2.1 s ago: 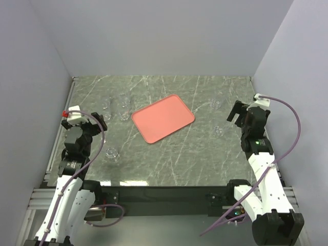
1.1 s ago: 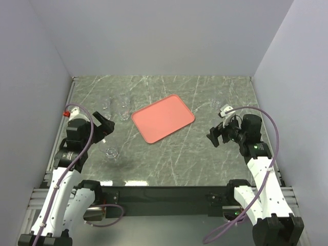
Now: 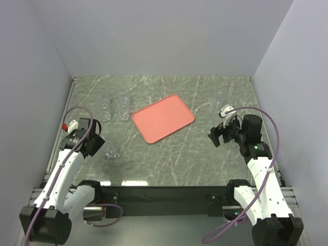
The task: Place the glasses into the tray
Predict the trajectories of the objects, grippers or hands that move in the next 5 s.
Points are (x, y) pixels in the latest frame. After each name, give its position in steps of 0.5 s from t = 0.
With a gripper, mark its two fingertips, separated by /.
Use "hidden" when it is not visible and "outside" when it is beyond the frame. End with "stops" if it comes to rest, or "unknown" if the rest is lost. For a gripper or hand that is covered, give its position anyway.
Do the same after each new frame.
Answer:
clear glass: (111, 150) (111, 150) (117, 145) (132, 129) (140, 117) (141, 113) (139, 115) stops
robot's left gripper: (96, 150)/(101, 143) (101, 153)/(103, 150) (108, 147)/(108, 146) (123, 129)/(123, 129) (132, 113)/(132, 113) (131, 112)/(132, 112) (129, 112)/(133, 111) (127, 102)/(135, 101) (109, 112)/(124, 110) (94, 120)/(113, 118) (92, 119)/(111, 116)
robot's right gripper: (209, 134)/(222, 123) (209, 134)/(222, 123) (210, 134)/(223, 123) (211, 133)/(224, 123) (211, 133)/(224, 123) (211, 133)/(225, 123) (211, 133)/(225, 123) (214, 132)/(228, 123) (216, 132)/(230, 125) (221, 124)/(234, 121) (224, 123)/(231, 123)

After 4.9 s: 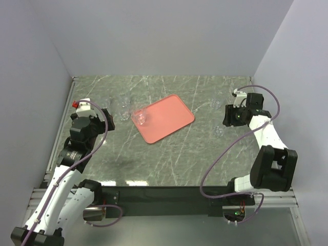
clear glass: (220, 128) (220, 128) (220, 128) (216, 128) (192, 120) (172, 113) (161, 108) (156, 106) (155, 109) stops
robot's right gripper: (223, 123)/(232, 122) (224, 124)/(230, 124) (227, 126)/(227, 126) (223, 122)/(223, 122) (197, 113)/(197, 113) (176, 108)/(176, 108) (163, 100)/(163, 100) (159, 100)/(159, 100) (155, 104)/(160, 100) (166, 101)/(174, 93) (195, 119)/(202, 112)

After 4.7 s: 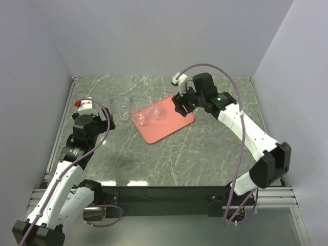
clear glass: (105, 112) (105, 112) (105, 112) (106, 112) (106, 112) (113, 116) (125, 120) (147, 119) (165, 110) (171, 104) (172, 100)
robot's left gripper: (92, 119)/(111, 116) (96, 120)/(111, 112) (94, 119)/(104, 107) (98, 116)/(102, 111) (98, 116)/(98, 116) (98, 121)/(98, 121) (114, 121)/(114, 121) (138, 120)/(139, 120) (159, 108)/(159, 108) (167, 101)/(168, 101) (166, 97)/(166, 97)
robot's right gripper: (176, 110)/(183, 101) (201, 127)/(209, 120) (206, 127)/(214, 119) stops

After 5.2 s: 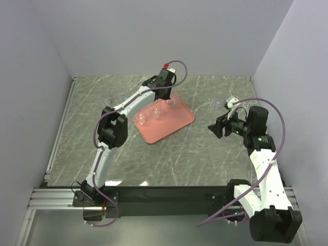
clear glass: (217, 100) (217, 100) (217, 100) (217, 100) (217, 100) (217, 100) (217, 100) (217, 100) (217, 101) (215, 102) (202, 105)
robot's left gripper: (165, 96)/(166, 97) (161, 95)/(165, 96) (158, 92)/(168, 94) (137, 89)/(152, 90) (106, 110)/(123, 109) (101, 117)/(119, 116) stops
robot's right gripper: (208, 126)/(217, 119) (209, 126)/(217, 118) (209, 126)/(218, 118) (210, 126)/(218, 119) (210, 123)/(219, 117) (209, 101)/(218, 97) (208, 100)/(216, 97) (210, 99)/(215, 97) (212, 100)/(212, 100) (211, 102)/(211, 102) (198, 105)/(198, 105)

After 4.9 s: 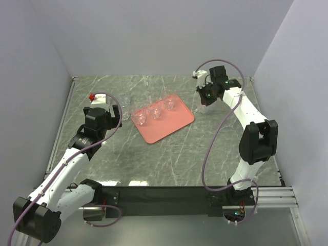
clear glass: (204, 105) (186, 109) (182, 110) stops
clear glass: hidden hidden hidden hidden (104, 100) (104, 100) (104, 100) (104, 100) (104, 100) (103, 101) (105, 107)
robot's left gripper: (100, 116)/(118, 115) (100, 116)/(118, 115) (99, 116)/(117, 115) (99, 116)/(118, 115) (99, 114)/(117, 111) (96, 109)/(108, 99) (93, 105)/(102, 92) (93, 106)/(101, 95) (96, 104)/(99, 99) (95, 104)/(96, 103) (94, 111)/(94, 111)
robot's right gripper: (202, 103)/(202, 103) (180, 109)/(180, 109) (177, 112)/(180, 108) (182, 111)/(187, 105) (203, 117)/(211, 110) (209, 126)/(217, 121) (211, 125)/(218, 120) (212, 125)/(219, 120) stops

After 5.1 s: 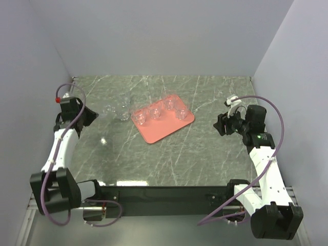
clear glass: (106, 109) (134, 118) (151, 123) (163, 120) (167, 116) stops
robot's left gripper: (97, 114)/(97, 114) (123, 121)/(123, 120) (143, 126)/(143, 126) (156, 119)/(156, 119) (160, 115)/(160, 115) (159, 113)/(163, 113) (153, 107)/(162, 108) (131, 106)/(144, 106) (108, 111)/(122, 105) (109, 115)/(121, 107) (112, 114)/(117, 110)

